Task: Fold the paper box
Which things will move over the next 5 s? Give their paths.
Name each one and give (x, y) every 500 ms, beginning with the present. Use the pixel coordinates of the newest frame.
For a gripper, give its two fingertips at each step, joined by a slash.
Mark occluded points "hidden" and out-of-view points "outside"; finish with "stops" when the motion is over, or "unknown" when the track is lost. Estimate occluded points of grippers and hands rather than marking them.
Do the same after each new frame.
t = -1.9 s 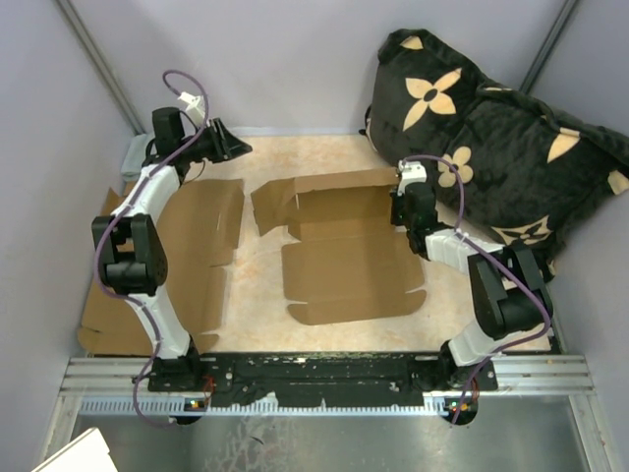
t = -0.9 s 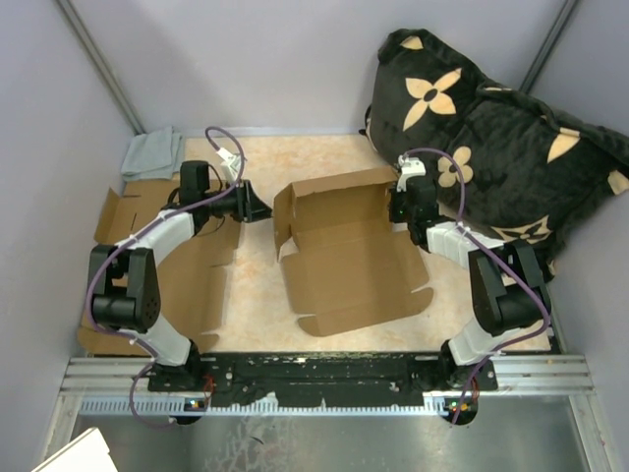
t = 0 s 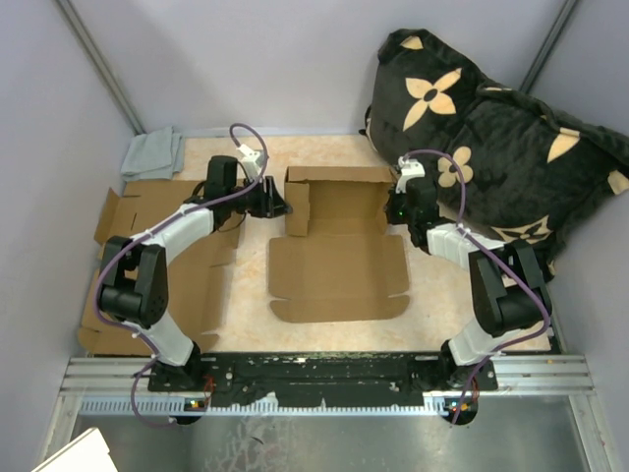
brown cardboard box: (339, 246) (332, 244) (331, 246) (328, 250) (329, 251) (326, 242) (321, 273) (321, 280) (321, 280) (322, 277) (325, 267)
robot's left gripper: (283, 208)/(291, 209) (280, 199)/(294, 201) (284, 194)/(292, 195) (281, 194)/(281, 194) (280, 204)/(285, 204) (268, 220)/(282, 221) (239, 177)/(252, 175) (245, 182)/(257, 181) (221, 193)/(234, 190) (218, 203)/(232, 200) (231, 206)/(244, 204)
robot's right gripper: (387, 207)/(387, 207) (383, 209)/(383, 209) (380, 211)/(381, 211) (381, 213)/(382, 213) (380, 214)/(381, 214) (374, 202)/(375, 202) (364, 231)/(372, 232) (348, 177)/(367, 172) (313, 193)/(326, 181) (303, 201)/(315, 185) (324, 201)/(327, 199)

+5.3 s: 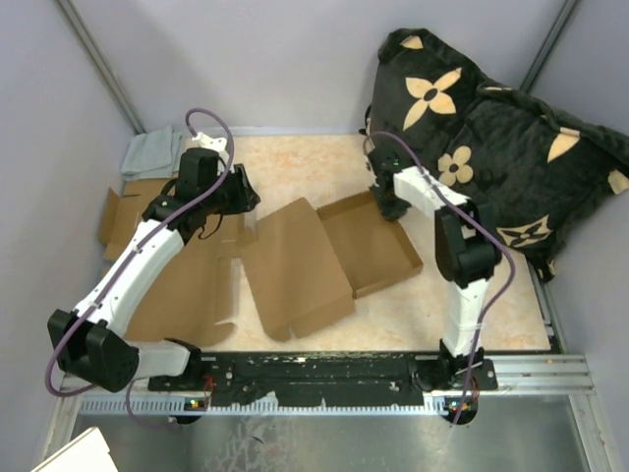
brown cardboard box: (326, 260) (321, 272) (322, 273) (322, 273) (322, 255) (339, 251) (347, 243) (349, 229) (342, 212) (324, 236) (316, 247)
flat cardboard sheets: (171, 262) (171, 262) (171, 262) (171, 262) (181, 253) (196, 243) (200, 242) (199, 244) (197, 246) (180, 265) (171, 275)
robot's left gripper: (246, 200)/(258, 199) (256, 202)/(267, 201) (254, 215)/(265, 213) (253, 225)/(264, 223) (252, 231)/(264, 229) (262, 239)/(274, 235) (262, 267)/(272, 263) (235, 292)/(246, 288) (251, 233)/(259, 229) (253, 216)/(262, 211) (255, 215)/(265, 211)
robot's right gripper: (391, 221)/(394, 220) (396, 284)/(408, 287) (373, 218)/(390, 218) (370, 232)/(387, 227) (373, 245)/(376, 244) (394, 261)/(395, 261) (410, 274)/(411, 274) (408, 243)/(409, 243) (391, 237)/(392, 237) (367, 253)/(368, 253) (372, 250)/(373, 250)

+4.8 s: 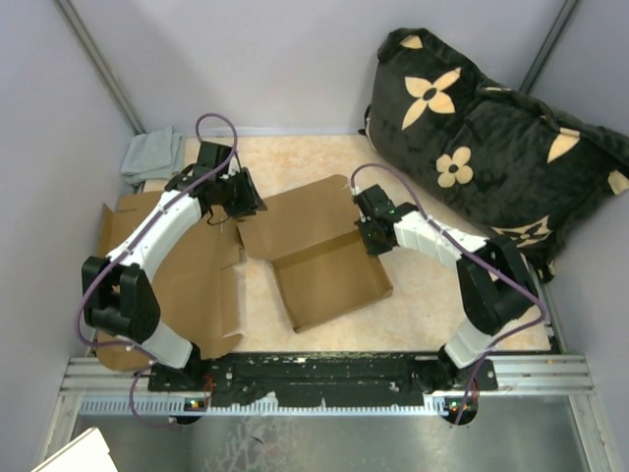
brown cardboard box: (314, 250) (318, 243) (322, 236) (323, 235) (323, 235) (323, 236) (322, 237) (319, 229) (316, 221) (320, 200) (325, 193)
robot's left gripper: (256, 212)/(265, 208) (252, 220)/(262, 216) (252, 203)/(262, 199) (252, 196)/(261, 193) (262, 197)/(270, 194) (267, 198)/(273, 195) (272, 191)/(272, 191) (272, 161)/(272, 161) (275, 159)/(275, 159) (274, 153)/(274, 153) (273, 153)/(273, 153)
robot's right gripper: (374, 253)/(375, 253) (374, 254)/(374, 254) (372, 252)/(399, 252) (381, 197)/(403, 199) (373, 211)/(392, 213) (376, 204)/(378, 204) (369, 200)/(381, 201) (376, 178)/(392, 178) (376, 203)/(385, 203) (384, 181)/(384, 181) (379, 168)/(379, 168)

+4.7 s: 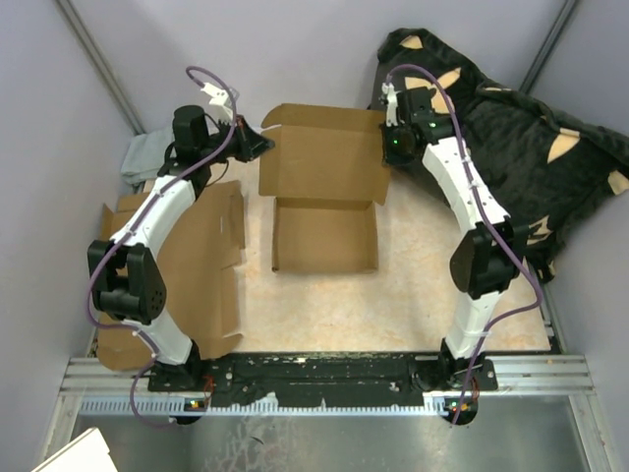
brown cardboard box: (325, 185) (324, 200) (324, 201) (322, 200) (320, 199) (322, 199) (334, 188) (332, 192) (317, 206) (315, 206) (319, 196)
robot's left gripper: (273, 143)/(273, 143) (272, 162)/(272, 162) (271, 161)/(271, 161) (270, 158)/(270, 158) (267, 158)/(267, 158) (262, 163)/(262, 163) (242, 157)/(267, 164) (239, 149)/(265, 160) (249, 145)/(269, 155) (251, 151)/(265, 159) (261, 158)/(261, 158)
robot's right gripper: (383, 163)/(383, 163) (377, 170)/(377, 170) (376, 167)/(376, 167) (375, 171)/(375, 171) (374, 170)/(374, 170) (371, 167)/(371, 167) (401, 156)/(401, 156) (390, 172)/(391, 172) (372, 179)/(372, 179) (370, 180)/(370, 180) (370, 174)/(371, 173)

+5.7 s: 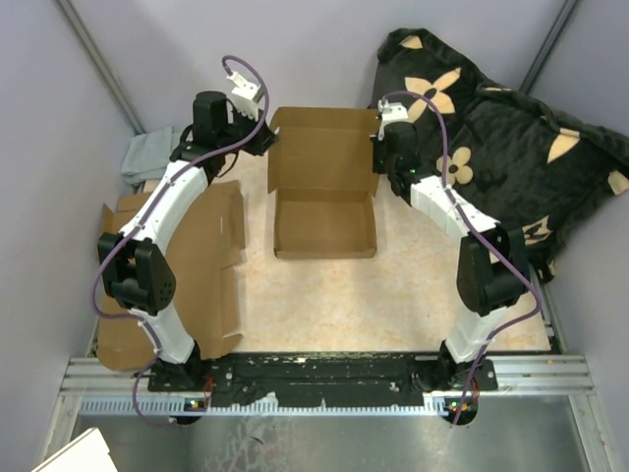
brown cardboard box: (324, 181) (330, 197) (331, 216) (333, 233) (332, 251) (333, 260) (339, 252) (344, 247) (347, 266) stops
robot's left gripper: (277, 137)/(278, 137) (279, 164)/(281, 165) (280, 181)/(282, 182) (280, 197)/(281, 197) (277, 220)/(279, 220) (275, 251)/(276, 252) (279, 223)/(280, 223) (277, 221)/(279, 221) (251, 228)/(270, 225) (265, 237)/(278, 233) (268, 244)/(280, 240)
robot's right gripper: (376, 156)/(376, 156) (380, 169)/(381, 169) (383, 194)/(385, 194) (387, 205)/(389, 206) (381, 225)/(386, 225) (385, 249)/(390, 249) (376, 228)/(383, 228) (372, 221)/(377, 222) (381, 206)/(409, 208) (372, 188)/(399, 186) (372, 203)/(397, 201)

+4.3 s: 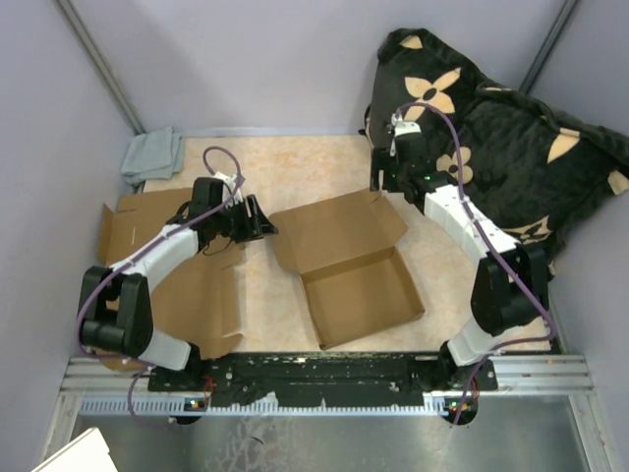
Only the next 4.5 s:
brown cardboard box: (347, 266) (347, 266) (347, 266) (336, 253) (328, 243) (323, 240) (325, 237) stops
robot's left gripper: (263, 235)/(276, 230) (268, 242)/(281, 238) (277, 234)/(278, 233) (274, 194)/(274, 194) (270, 200)/(270, 200) (269, 195)/(269, 195) (268, 192)/(279, 200) (250, 187)/(270, 196) (262, 193)/(274, 198) (265, 212)/(273, 215)
robot's right gripper: (373, 180)/(400, 179) (371, 200)/(396, 198) (372, 201)/(397, 199) (375, 205)/(401, 202) (386, 202)/(414, 197) (383, 210)/(385, 209) (375, 195)/(375, 195) (381, 191)/(381, 191) (382, 195)/(383, 195) (382, 197)/(382, 197)

